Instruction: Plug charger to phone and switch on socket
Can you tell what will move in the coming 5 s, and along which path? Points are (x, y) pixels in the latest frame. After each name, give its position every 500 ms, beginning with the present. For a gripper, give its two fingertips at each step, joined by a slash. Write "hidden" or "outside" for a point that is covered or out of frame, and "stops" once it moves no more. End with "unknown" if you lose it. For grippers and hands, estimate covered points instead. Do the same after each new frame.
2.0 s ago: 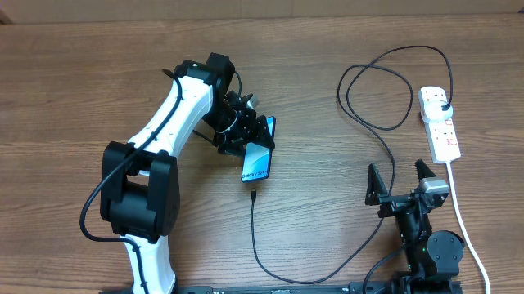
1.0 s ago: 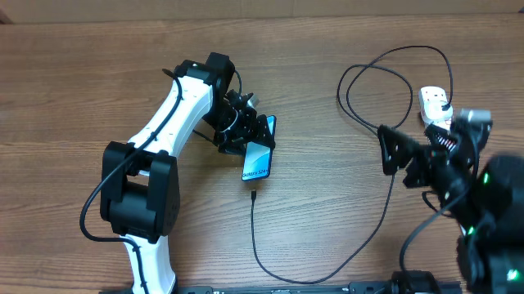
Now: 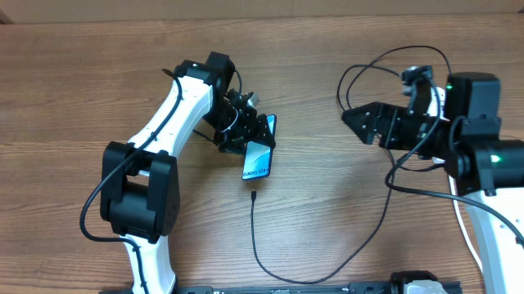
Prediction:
blue Galaxy smartphone: (260, 147) (260, 147) (258, 145) (258, 141) (263, 139) (263, 136) (267, 134) (270, 131) (270, 116) (269, 99) (265, 82)
robot's left gripper: (249, 152)/(272, 145) (249, 152)/(272, 145) (249, 151)/(272, 144) (248, 146)/(271, 137) (253, 145)/(276, 134) (254, 142)/(276, 133) (259, 138)/(280, 130) (260, 136)/(280, 129) (272, 103)/(276, 98) (275, 93)/(276, 89) (276, 77)/(277, 72)
robot's right gripper: (343, 117)/(368, 120) (308, 129)/(334, 132) (279, 147)/(307, 148) (272, 149)/(301, 154) (261, 151)/(285, 155) (262, 148)/(278, 152) (259, 152)/(269, 154) (267, 151)/(267, 151) (272, 121)/(272, 121) (267, 122)/(267, 122) (263, 109)/(263, 109)

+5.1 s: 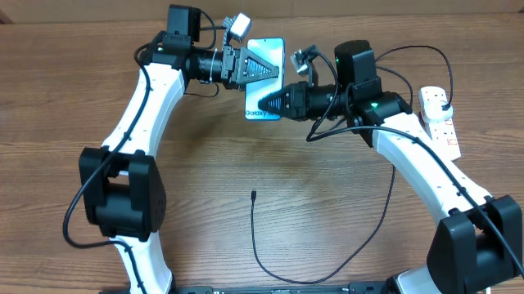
blue Galaxy smartphone: (264, 79) (271, 66) (274, 61) (276, 55) (272, 68) (263, 92) (245, 115) (243, 124) stops
robot's left gripper: (277, 75)/(277, 71) (280, 65)/(280, 65) (282, 50)/(282, 50) (286, 50)/(286, 50) (285, 48)/(285, 49) (276, 79)/(276, 79) (246, 116)/(247, 115) (248, 123)/(248, 123) stops
robot's right gripper: (262, 104)/(262, 104) (272, 96)/(272, 96) (275, 89)/(275, 89) (277, 88)/(277, 88) (275, 85)/(277, 86) (288, 88)/(293, 98) (303, 141)/(327, 153) (273, 167)/(308, 174) (260, 186)/(287, 188) (263, 186)/(287, 189) (252, 193)/(276, 194)

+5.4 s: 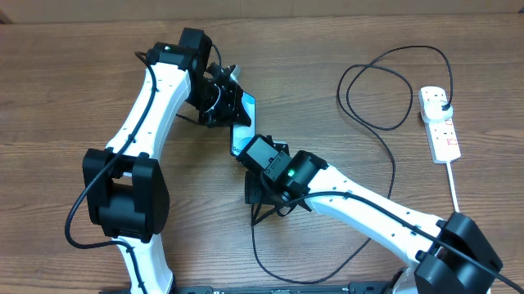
blue Galaxy smartphone: (243, 126) (244, 122) (231, 115) (225, 113) (222, 111) (226, 108) (229, 106) stops
black charger cable plug: hidden hidden hidden hidden hidden hidden hidden (244, 177) (231, 175) stops
robot's left gripper: (248, 122)/(249, 122) (249, 119)/(249, 119) (235, 112)/(235, 112) (225, 108)/(225, 108) (225, 108)/(225, 108) (227, 107)/(228, 107) (235, 95)/(235, 95) stops
robot's right gripper: (250, 192)/(275, 193) (252, 198)/(270, 200) (249, 202)/(264, 203) (253, 204)/(264, 205) (251, 206)/(262, 207) (257, 207)/(257, 207) (257, 195)/(257, 195) (240, 192)/(240, 192) (235, 191)/(235, 191) stops

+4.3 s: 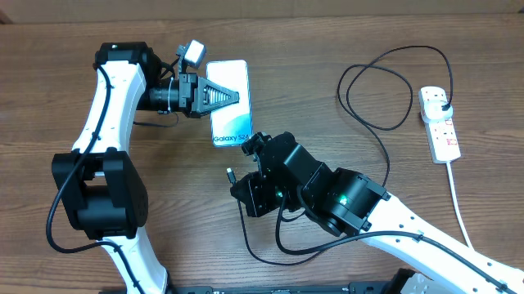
black charger cable plug: (231, 175) (232, 173) (233, 171) (232, 161) (234, 152) (233, 151) (231, 151) (232, 150) (233, 149) stops
robot's right gripper: (235, 191)/(235, 191) (236, 189)/(236, 189) (237, 187)/(237, 187) (231, 177)/(231, 177) (235, 166)/(235, 166) (234, 166)/(234, 166) (233, 166)/(233, 166) (235, 165)/(235, 165) (236, 163)/(236, 163) (237, 161)/(237, 161) (240, 159)/(240, 159)

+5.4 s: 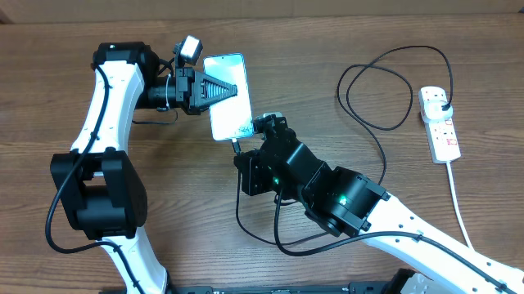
blue Galaxy smartphone: (228, 97) (228, 98) (227, 98) (227, 99) (228, 100) (232, 108) (235, 114) (242, 123) (249, 131) stops
black charger cable plug: (236, 145) (235, 145) (234, 145) (233, 145) (233, 145) hidden (232, 161) (235, 168) (238, 175) (239, 174) (243, 171)
robot's left gripper: (236, 90)/(236, 90) (235, 90)/(235, 90) (234, 93)/(234, 93) (235, 93)/(235, 93) (235, 93)/(235, 92) (241, 104)/(241, 104) (241, 110)/(241, 110) (253, 125)/(253, 125) (260, 131)/(260, 131) (260, 128)/(261, 128) (259, 125)/(259, 125)
robot's right gripper: (239, 159)/(239, 159) (235, 157)/(235, 157) (233, 158)/(233, 158) (235, 155)/(235, 155) (235, 154)/(235, 154) (240, 147)/(273, 143) (275, 171)/(315, 171) (286, 170)/(327, 171) (290, 167)/(331, 169) (302, 158)/(342, 164) (302, 158)/(342, 164)

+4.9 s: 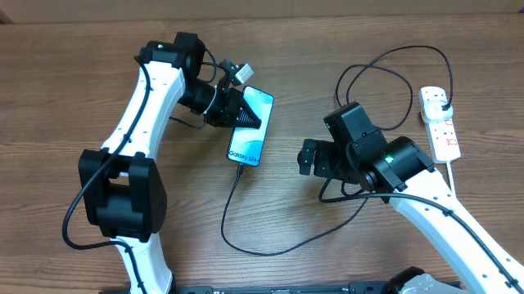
blue Galaxy smartphone: (251, 126) (257, 138) (256, 142) (249, 146) (245, 147) (244, 147) stops
black charger cable plug: (241, 169) (251, 179) (253, 181) (250, 181) (247, 182) (246, 183) stops
robot's left gripper: (259, 124)/(259, 124) (264, 137)/(264, 137) (261, 142)/(261, 141) (251, 144)/(251, 144) (247, 144)/(248, 144) (246, 145)/(246, 145) stops
robot's right gripper: (302, 158)/(342, 164) (302, 158)/(342, 164) (302, 158)/(342, 164) (302, 159)/(343, 165) (302, 159)/(343, 165) (302, 157)/(342, 165) (301, 158)/(341, 166) (301, 158)/(341, 166) (313, 146)/(354, 158) (354, 134)/(395, 151) (413, 129)/(450, 157)

